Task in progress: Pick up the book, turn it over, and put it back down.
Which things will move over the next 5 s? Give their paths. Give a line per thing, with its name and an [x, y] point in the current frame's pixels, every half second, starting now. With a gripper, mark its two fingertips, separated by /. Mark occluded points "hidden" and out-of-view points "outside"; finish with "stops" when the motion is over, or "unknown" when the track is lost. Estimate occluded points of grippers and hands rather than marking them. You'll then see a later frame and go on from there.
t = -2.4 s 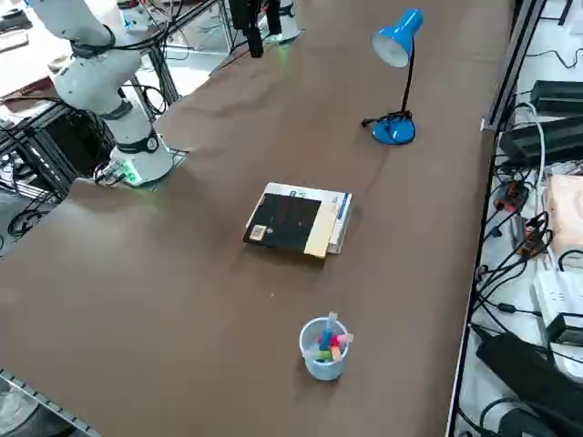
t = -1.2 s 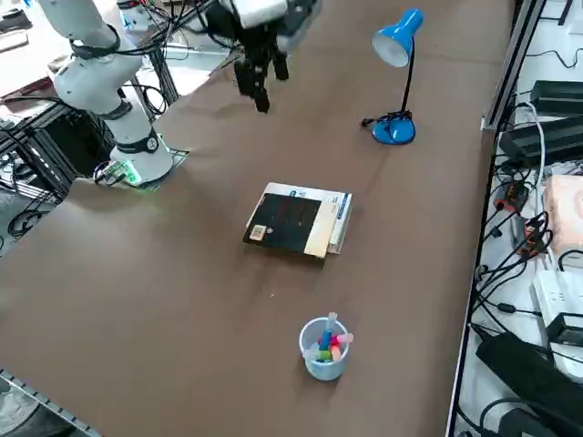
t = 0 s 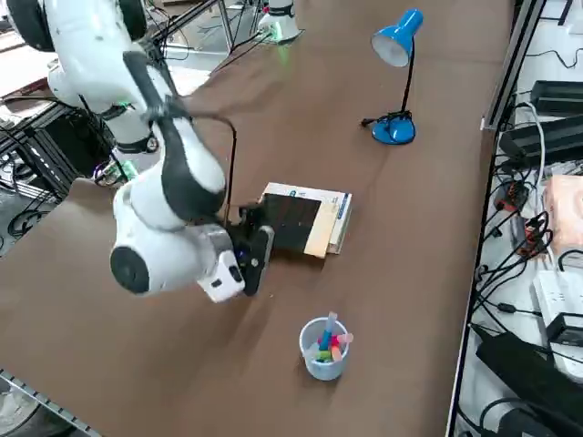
black book with cream stripe: [291, 224] [291, 224] [291, 224] [291, 224] [292, 223] [293, 221] [289, 216] [280, 208] [271, 200] [283, 173] [292, 155]
gripper: [266, 253]/[274, 217] [273, 257]/[278, 227] [277, 259]/[282, 231] [287, 254]/[291, 227] [289, 252]/[293, 227] [292, 247]/[294, 228] [293, 236]/[293, 232] [290, 229]/[290, 225] [284, 210]/[284, 204] [300, 164]/[301, 160] [313, 135]/[314, 134]

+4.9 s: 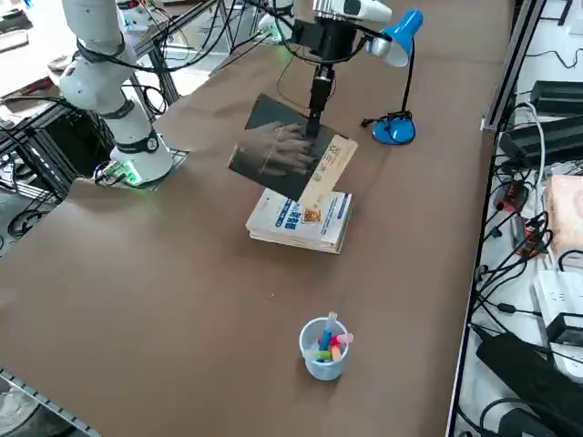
black book with cream stripe: [291, 153] [293, 160] [295, 167] [297, 177] [300, 188] [300, 194] [300, 199] [300, 204] [300, 206] stops
gripper: [309, 137]/[310, 136] [311, 135]/[312, 136] [308, 144]/[309, 146] [307, 161]/[307, 164] [310, 169]/[310, 172] [311, 173]/[311, 176] [311, 178]/[311, 180] [309, 184]/[309, 187] [310, 187]/[311, 189] [311, 187]/[311, 190] [310, 179]/[312, 193]

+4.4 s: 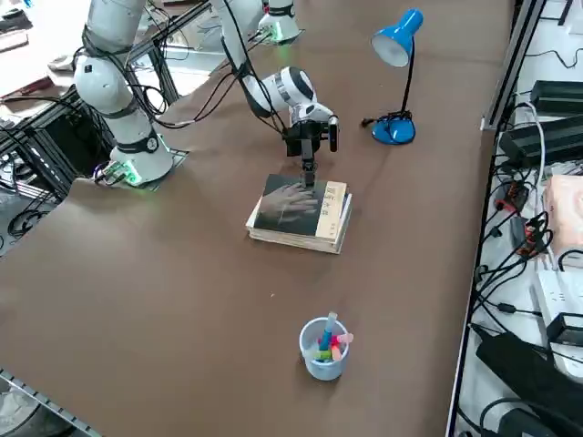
gripper: [310, 187]/[311, 190] [310, 183]/[312, 193] [312, 173]/[315, 192] [314, 174]/[318, 191] [316, 173]/[321, 185] [314, 177]/[320, 184] [312, 180]/[320, 183] [310, 189]/[320, 188] [310, 188]/[321, 187] [313, 189]/[326, 183] [315, 186]/[327, 179]

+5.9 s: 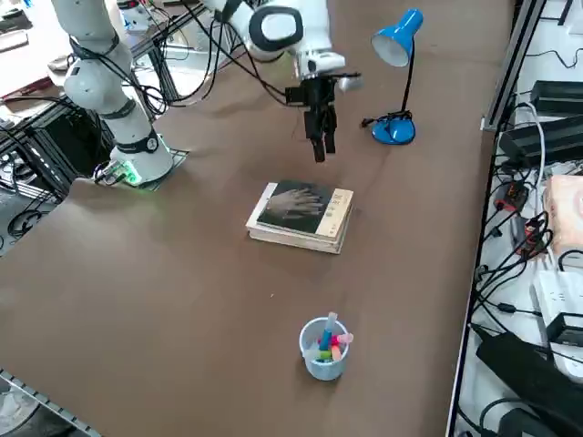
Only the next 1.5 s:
gripper: [320, 161]/[331, 153] [306, 120]/[316, 110] [292, 87]/[303, 69] [290, 39]/[302, 19]

